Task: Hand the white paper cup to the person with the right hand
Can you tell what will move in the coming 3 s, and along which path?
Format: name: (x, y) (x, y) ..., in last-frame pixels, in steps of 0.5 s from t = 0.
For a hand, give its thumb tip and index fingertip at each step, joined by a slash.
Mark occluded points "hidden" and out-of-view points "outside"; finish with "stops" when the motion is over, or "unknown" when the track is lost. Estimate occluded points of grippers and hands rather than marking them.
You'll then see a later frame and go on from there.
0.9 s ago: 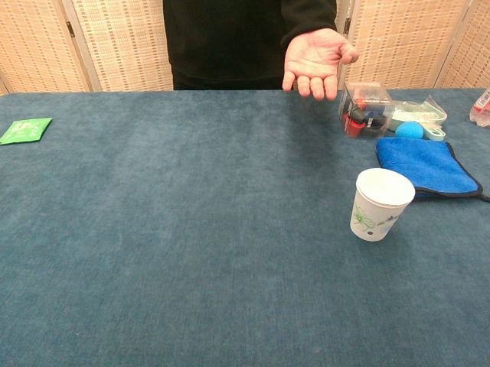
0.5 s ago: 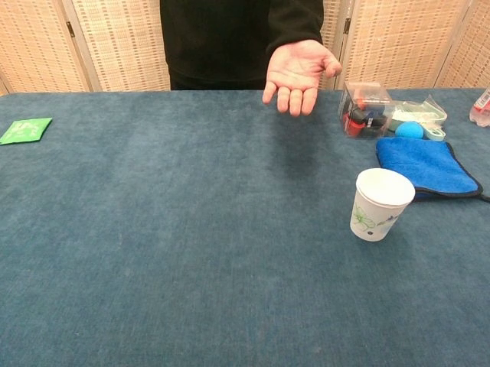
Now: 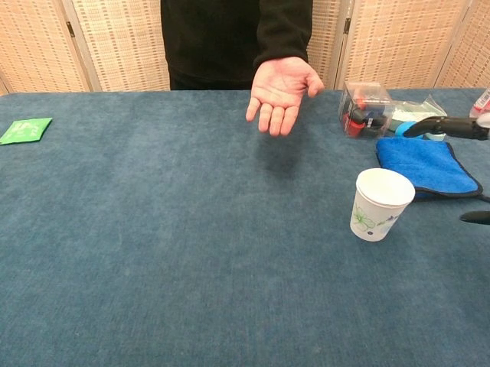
white paper cup: (381, 204) (381, 204) (362, 135) (330, 81) (287, 73) (281, 76) (289, 74)
hand (human) on the left: (312, 95)/(284, 134) (310, 95)/(280, 133) (316, 94)/(285, 135) (322, 94)/(289, 136) (320, 93)/(288, 132) (313, 88)/(280, 123) (320, 85)/(289, 120)
right hand (robot): (461, 218)/(404, 135) (379, 216)/(337, 152) (354, 133)/(329, 91) (315, 72)/(303, 45) (274, 73)/(263, 48) (293, 78)/(297, 11) (436, 42)/(448, 0)

